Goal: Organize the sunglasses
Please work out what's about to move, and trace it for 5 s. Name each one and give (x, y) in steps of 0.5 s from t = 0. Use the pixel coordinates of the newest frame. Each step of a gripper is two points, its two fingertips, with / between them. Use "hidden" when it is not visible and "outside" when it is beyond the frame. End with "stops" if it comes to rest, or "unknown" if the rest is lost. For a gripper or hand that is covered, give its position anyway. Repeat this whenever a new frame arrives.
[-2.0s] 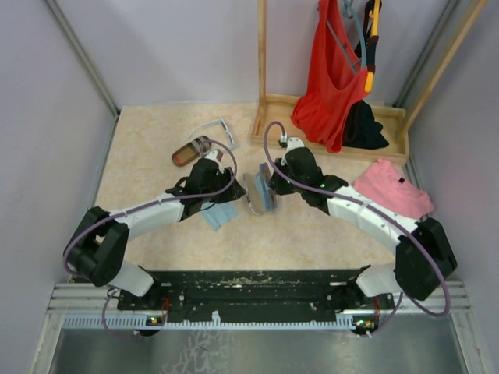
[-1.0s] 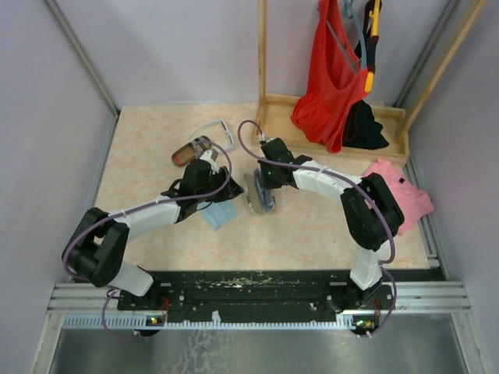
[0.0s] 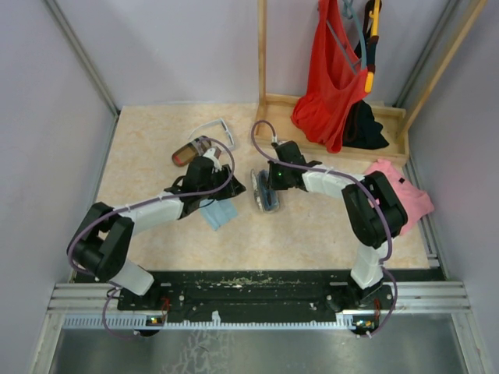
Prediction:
robot's left gripper: (236, 190)/(245, 188) (238, 188)/(247, 186) (242, 188)/(250, 186) (245, 190)/(253, 189) (246, 190)/(254, 189) (247, 191)/(255, 189) (249, 190)/(257, 189) (248, 190)/(256, 189) (245, 190)/(253, 189) (248, 187)/(255, 186) (251, 184)/(259, 183)
robot's right gripper: (267, 188)/(268, 188) (269, 189)/(272, 189) (274, 184)/(278, 184) (278, 185)/(282, 185) (277, 191)/(281, 191) (277, 193)/(280, 193) (275, 191)/(280, 190) (276, 191)/(281, 190) (282, 180)/(287, 180) (281, 190)/(284, 190) (277, 192)/(280, 192)

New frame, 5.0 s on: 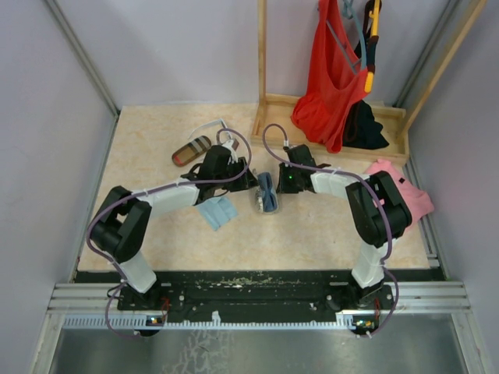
map-print glasses case: (266, 192) (266, 192) (266, 192) (266, 191) (266, 191) (267, 193) (266, 194) (265, 194) (267, 194) (273, 190) (286, 176)
robot's left gripper: (251, 185)/(259, 183) (253, 187)/(260, 185) (254, 188)/(259, 187) (257, 186)/(262, 185) (265, 184)/(270, 183) (267, 191)/(271, 190) (255, 176)/(262, 176) (211, 173)/(228, 171) (192, 181)/(212, 180) (192, 185)/(212, 184) (191, 187)/(211, 186)
robot's right gripper: (277, 192)/(280, 192) (275, 192)/(278, 192) (275, 192)/(278, 192) (275, 192)/(278, 192) (276, 192)/(278, 192) (274, 193)/(276, 193) (281, 188)/(287, 188) (261, 188)/(283, 184) (256, 196)/(277, 192) (263, 194)/(279, 191) (276, 178)/(295, 177)

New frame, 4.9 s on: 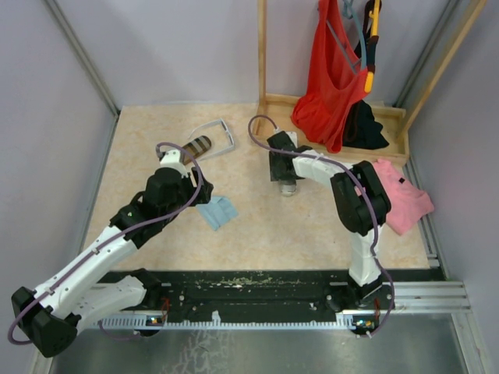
brown plaid glasses case: (191, 151) (191, 151) hidden (191, 151) (191, 151) (192, 151) (192, 152) (205, 153) (226, 156) (261, 201) (268, 223)
robot's left gripper: (192, 187)/(211, 186) (189, 186)/(209, 185) (186, 162)/(207, 160) (181, 154)/(201, 156) (177, 143)/(199, 149) (183, 143)/(203, 150) (186, 147)/(203, 154) (181, 148)/(195, 153) (196, 138)/(214, 141) (264, 199)/(279, 207) (262, 219)/(277, 227)
robot's right gripper: (277, 179)/(294, 177) (275, 177)/(298, 174) (280, 188)/(302, 187) (281, 206)/(301, 204) (278, 209)/(298, 206) (277, 212)/(296, 208) (276, 213)/(296, 209) (276, 213)/(295, 209) (282, 201)/(303, 199) (303, 193)/(324, 196) (308, 194)/(329, 198)

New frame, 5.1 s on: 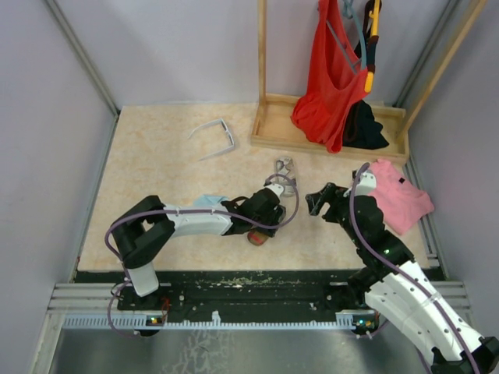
brown plaid glasses case: (267, 225) (267, 226) (267, 227) (266, 226) (264, 226) (264, 227) (258, 213) (260, 220) stops
robot's left gripper: (261, 220)/(276, 228) (257, 219)/(278, 231) (260, 216)/(280, 230) (259, 219)/(274, 231) (257, 221)/(270, 232) (261, 222)/(270, 234) (249, 208)/(265, 215) (254, 219)/(272, 221) (249, 221)/(273, 222) (216, 196)/(242, 193) (186, 207)/(211, 202)
robot's right gripper: (308, 195)/(329, 199) (307, 197)/(329, 201) (306, 199)/(327, 202) (305, 200)/(326, 203) (303, 201)/(324, 203) (303, 202)/(323, 205) (304, 203)/(324, 207) (304, 205)/(324, 210) (305, 208)/(327, 213) (296, 209)/(320, 210) (255, 220)/(279, 211)

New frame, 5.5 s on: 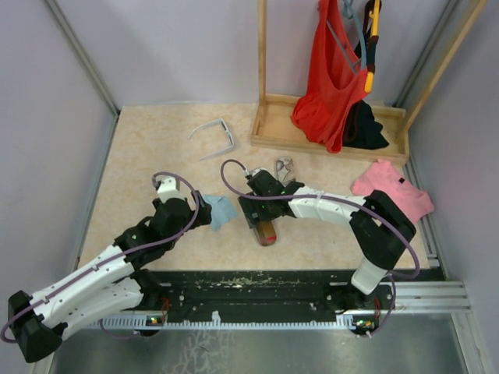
brown plaid glasses case: (261, 224) (261, 224) (262, 222) (262, 214) (264, 201) (271, 190) (263, 195) (259, 196) (257, 197) stops
robot's left gripper: (184, 211)/(209, 206) (185, 212)/(210, 207) (185, 211)/(210, 207) (186, 211)/(211, 208) (196, 193)/(217, 198) (213, 186)/(229, 203) (226, 180)/(234, 210) (245, 179)/(248, 214) (247, 177)/(249, 212) (254, 180)/(254, 213) (256, 183)/(255, 210)
robot's right gripper: (250, 223)/(273, 213) (251, 226)/(274, 216) (253, 226)/(272, 216) (255, 223)/(270, 217) (255, 200)/(270, 192) (266, 192)/(279, 184) (261, 205)/(265, 186) (259, 206)/(260, 183) (257, 209)/(256, 186) (255, 211)/(254, 187) (254, 211)/(253, 188)

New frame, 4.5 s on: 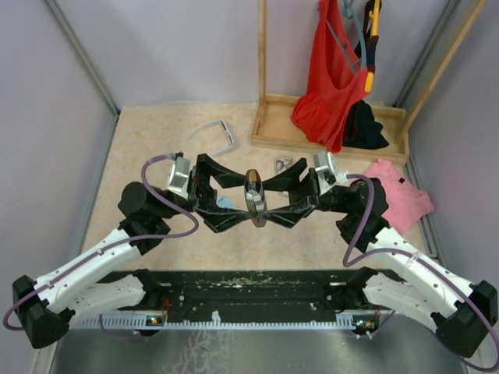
brown plaid glasses case: (255, 198) (254, 198) (253, 185) (252, 169) (254, 166) (263, 182) (258, 200) (252, 204) (253, 205) stops
robot's left gripper: (254, 181)/(254, 212) (256, 183)/(255, 210) (252, 181)/(254, 204) (239, 157)/(251, 172) (222, 151)/(244, 164) (190, 160)/(217, 167) (167, 186)/(194, 187) (155, 191)/(183, 189) stops
robot's right gripper: (255, 211)/(254, 187) (254, 211)/(253, 188) (253, 206)/(254, 184) (254, 176)/(265, 161) (257, 168)/(271, 158) (262, 179)/(278, 170) (259, 205)/(272, 194) (263, 210)/(273, 199) (261, 211)/(270, 200) (259, 215)/(271, 201) (255, 222)/(269, 204)

